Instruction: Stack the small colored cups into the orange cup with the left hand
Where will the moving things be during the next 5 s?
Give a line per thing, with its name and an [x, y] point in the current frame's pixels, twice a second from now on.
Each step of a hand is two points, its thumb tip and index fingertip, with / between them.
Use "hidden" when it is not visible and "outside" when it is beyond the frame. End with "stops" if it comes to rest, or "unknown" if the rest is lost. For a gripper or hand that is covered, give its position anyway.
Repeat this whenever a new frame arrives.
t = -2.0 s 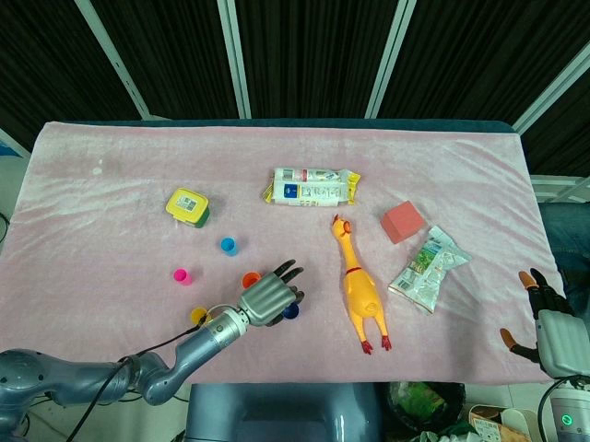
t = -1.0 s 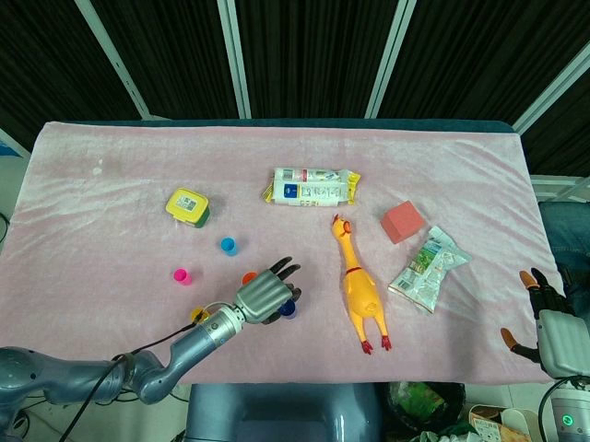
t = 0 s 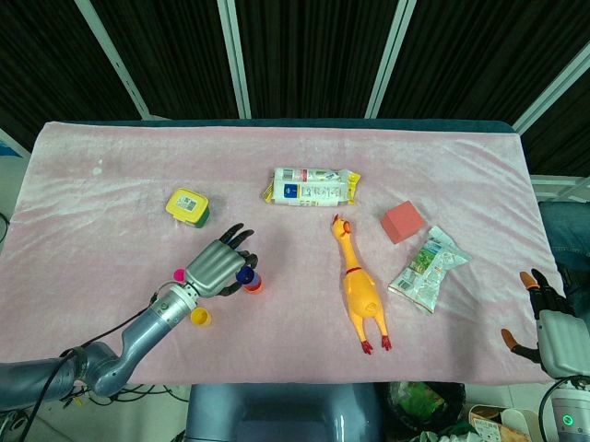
yellow cup: [201, 317] [201, 317] [201, 317] [201, 317] [201, 317] [203, 314] [213, 300] [236, 274] [251, 278] [252, 276] [254, 281]
left robot hand: [241, 283]/[253, 266] [234, 293]/[265, 255] [225, 296]/[257, 251] [188, 310]/[216, 267] [186, 323]/[212, 290] [192, 320]/[209, 299] [203, 303]/[216, 288] [226, 276]/[238, 262] [241, 280]/[254, 266] [243, 278]/[255, 264] [231, 290]/[266, 244]

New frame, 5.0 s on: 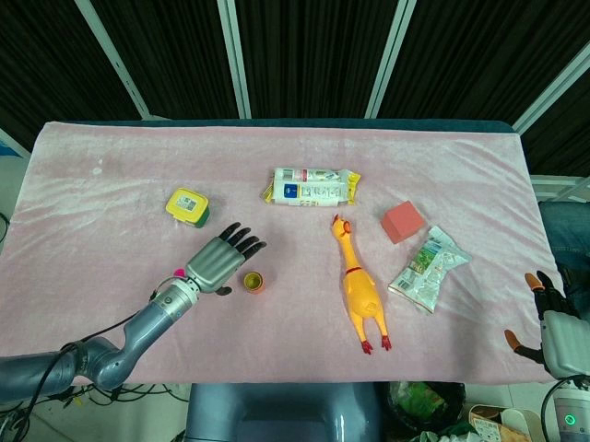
light blue cup: hidden [230, 246] [230, 246] [230, 246] [230, 244] [239, 260] [247, 285] [253, 281] stops
left robot hand: [231, 290]/[266, 244] [217, 270]/[241, 229] [221, 260]/[238, 231] [223, 253]/[234, 234] [224, 249]/[232, 234] [231, 265]/[242, 250] [238, 290]/[252, 275] [244, 285]/[257, 271] [242, 283]/[254, 269] [234, 292]/[265, 252] [190, 292]/[209, 260]

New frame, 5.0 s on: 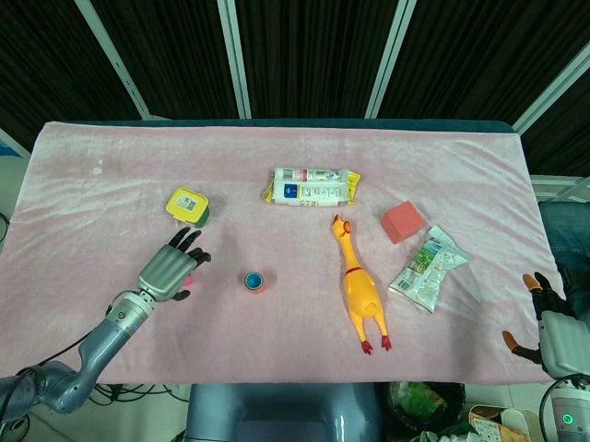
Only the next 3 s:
pink cup: [183, 277] [183, 277] [192, 277] [208, 276] [236, 277] [247, 276] [249, 277]
left robot hand: [190, 292]/[209, 260] [184, 285]/[195, 265] [195, 286]/[199, 272] [211, 285]/[214, 271] [239, 285]/[244, 272] [250, 285]/[254, 272] [243, 287]/[263, 261]

